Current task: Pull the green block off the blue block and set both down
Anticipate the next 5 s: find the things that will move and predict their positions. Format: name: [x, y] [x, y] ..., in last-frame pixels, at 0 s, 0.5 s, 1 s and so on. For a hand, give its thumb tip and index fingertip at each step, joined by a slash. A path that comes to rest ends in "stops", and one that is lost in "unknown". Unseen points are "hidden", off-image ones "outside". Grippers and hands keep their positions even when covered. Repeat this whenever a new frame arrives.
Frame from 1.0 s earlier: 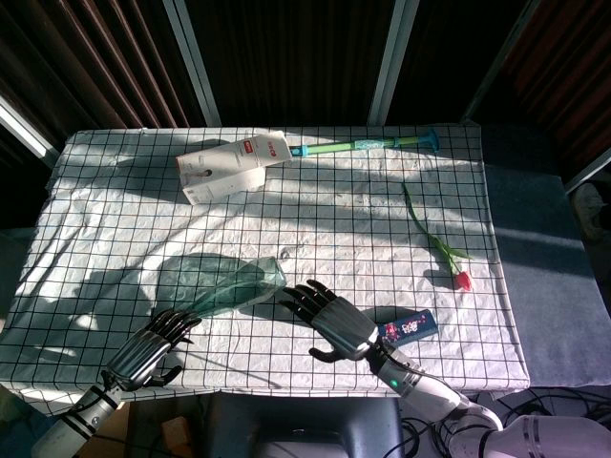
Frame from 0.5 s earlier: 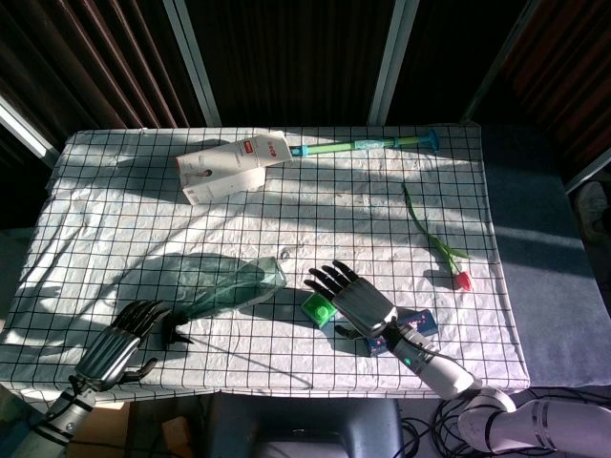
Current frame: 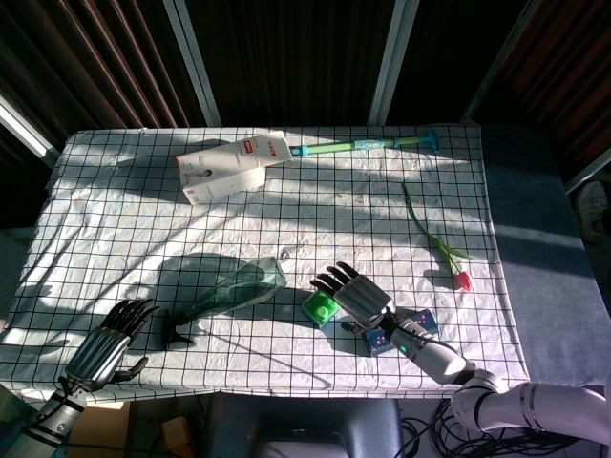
green block: [320, 307] [320, 307] [320, 306] [316, 299] [293, 279] [243, 282] [227, 282] [225, 284] [232, 281] [234, 277] [240, 267]
blue block: [319, 314] [319, 314] [319, 313] [310, 306] [276, 286] [222, 288] [206, 288] [203, 290] [204, 287] [202, 283] [200, 278]
left robot hand: [146, 358]/[159, 307] [144, 358]/[157, 307] [143, 358]/[154, 306] [146, 356]/[155, 303] [168, 347]/[173, 286] [207, 326]/[210, 261] [219, 313]/[216, 254] [216, 309]/[216, 260] [212, 306]/[214, 261] [207, 304]/[205, 260] [201, 301]/[207, 254]
right robot hand: [342, 324]/[310, 282] [332, 323]/[308, 291] [328, 320]/[307, 292] [323, 313]/[302, 284] [299, 297]/[279, 259] [248, 302]/[230, 258] [232, 302]/[216, 259] [229, 304]/[213, 262] [234, 302]/[219, 259] [237, 299]/[221, 254] [240, 289]/[226, 244]

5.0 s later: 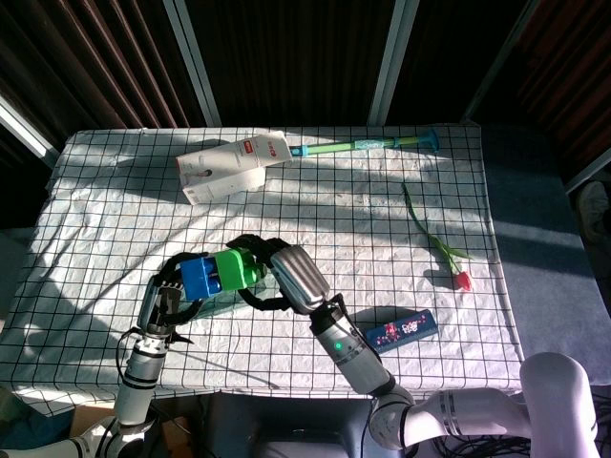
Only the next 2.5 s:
green block: [240, 267] [271, 242] [341, 246] [361, 272] [365, 290] [364, 296]
blue block: [200, 278] [188, 271] [166, 287] [149, 298] [171, 293] [194, 279]
left robot hand: [201, 301]/[207, 254] [180, 295]/[176, 253] [162, 305]/[157, 269] [149, 313]/[142, 280] [151, 321]/[143, 281] [151, 323]/[136, 272]
right robot hand: [240, 289]/[226, 244] [268, 264]/[260, 219] [339, 265]/[330, 227] [362, 287]/[351, 255] [376, 302]/[362, 265] [387, 305]/[370, 258]

